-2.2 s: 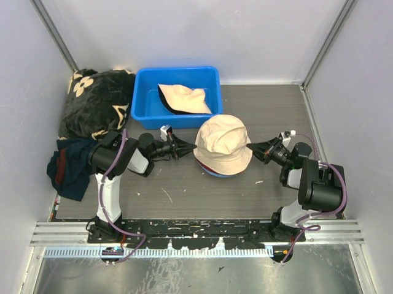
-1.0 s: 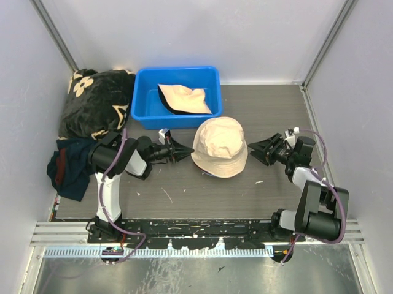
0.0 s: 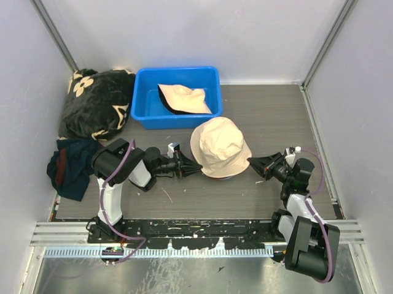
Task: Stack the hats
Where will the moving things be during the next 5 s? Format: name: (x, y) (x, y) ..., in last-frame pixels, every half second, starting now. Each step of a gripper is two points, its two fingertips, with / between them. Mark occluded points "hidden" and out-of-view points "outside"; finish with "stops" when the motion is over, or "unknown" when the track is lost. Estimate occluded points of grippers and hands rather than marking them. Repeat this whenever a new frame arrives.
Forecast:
robot's left gripper: (202, 168)/(202, 167) (190, 162)/(189, 155) (191, 146)/(190, 139) (188, 147)/(187, 138) (191, 145)/(190, 136) (194, 141)/(194, 138) (194, 144)/(194, 144) (193, 147)/(193, 146) (184, 154)/(184, 146) (174, 137)/(175, 130) (162, 98)/(171, 89)
robot's right gripper: (248, 159)/(248, 160) (248, 160)/(248, 160) (249, 155)/(249, 156) (249, 154)/(249, 154) (249, 153)/(249, 153) (249, 152)/(249, 152) (249, 154)/(249, 154) (249, 150)/(249, 151) (255, 140)/(258, 148) (262, 132)/(269, 144) (262, 128)/(267, 140)

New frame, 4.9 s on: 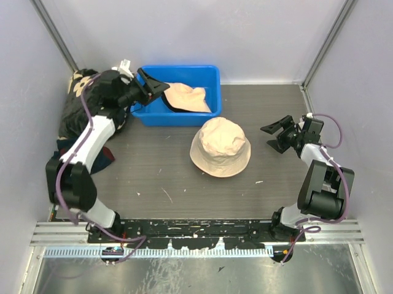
peach hat with black lining: (184, 98) (184, 98) (185, 98) (187, 97) (183, 80) (216, 65) (238, 58) (245, 59) (246, 63) (236, 71) (227, 78)
robot's left gripper: (163, 95)/(169, 87) (162, 95)/(174, 86) (164, 101)/(175, 92) (176, 91)/(176, 91) (180, 60)/(180, 60) (204, 32)/(204, 32) (226, 32)/(226, 32) (237, 35)/(237, 35) (239, 44)/(239, 44) (226, 50)/(226, 50) (222, 66)/(222, 66)
robot's right gripper: (262, 129)/(268, 141) (262, 124)/(267, 137) (268, 119)/(272, 132) (269, 119)/(273, 132) (271, 109)/(274, 122) (264, 70)/(259, 83) (262, 63)/(249, 77) (256, 73)/(245, 89) (255, 72)/(248, 87) (257, 75)/(252, 89) (256, 82)/(256, 83)

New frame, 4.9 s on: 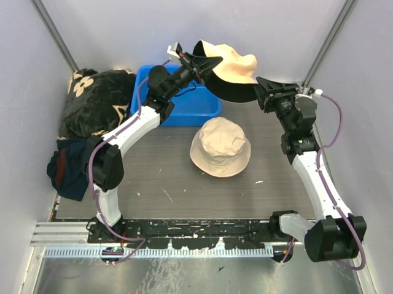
peach hat with black lining: (227, 72) (228, 97) (223, 100) (219, 112) (216, 127) (217, 137) (216, 140) (217, 140) (218, 140) (218, 141) (217, 147)
robot's left gripper: (223, 60)/(223, 60) (214, 90)/(214, 90) (214, 93)/(214, 93) (206, 128)/(206, 128) (199, 153)/(197, 149) (187, 160)/(185, 154) (173, 138)/(171, 132) (178, 130)/(176, 124) (190, 126)/(188, 120) (194, 128)/(194, 128) (190, 144)/(190, 144)
robot's right gripper: (258, 78)/(256, 85) (254, 99)/(254, 99) (250, 104)/(250, 104) (241, 115)/(241, 115) (242, 137)/(242, 137) (241, 157)/(241, 157) (242, 163)/(242, 163) (243, 161)/(243, 161) stops

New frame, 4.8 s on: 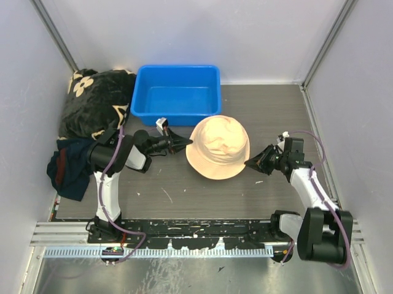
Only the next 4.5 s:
robot's left gripper: (192, 141)/(192, 141) (188, 150)/(188, 150) (186, 151)/(185, 149) (179, 142)/(178, 139) (160, 119)/(161, 115) (128, 118)/(143, 113) (115, 153)/(132, 150) (118, 143)/(135, 143) stops
robot's right gripper: (246, 163)/(246, 163) (245, 157)/(245, 157) (245, 155)/(246, 155) (250, 148)/(257, 154) (258, 117)/(274, 127) (253, 109)/(268, 118) (248, 110)/(262, 120) (252, 124)/(269, 130) (255, 148)/(274, 150) (257, 143)/(277, 144)

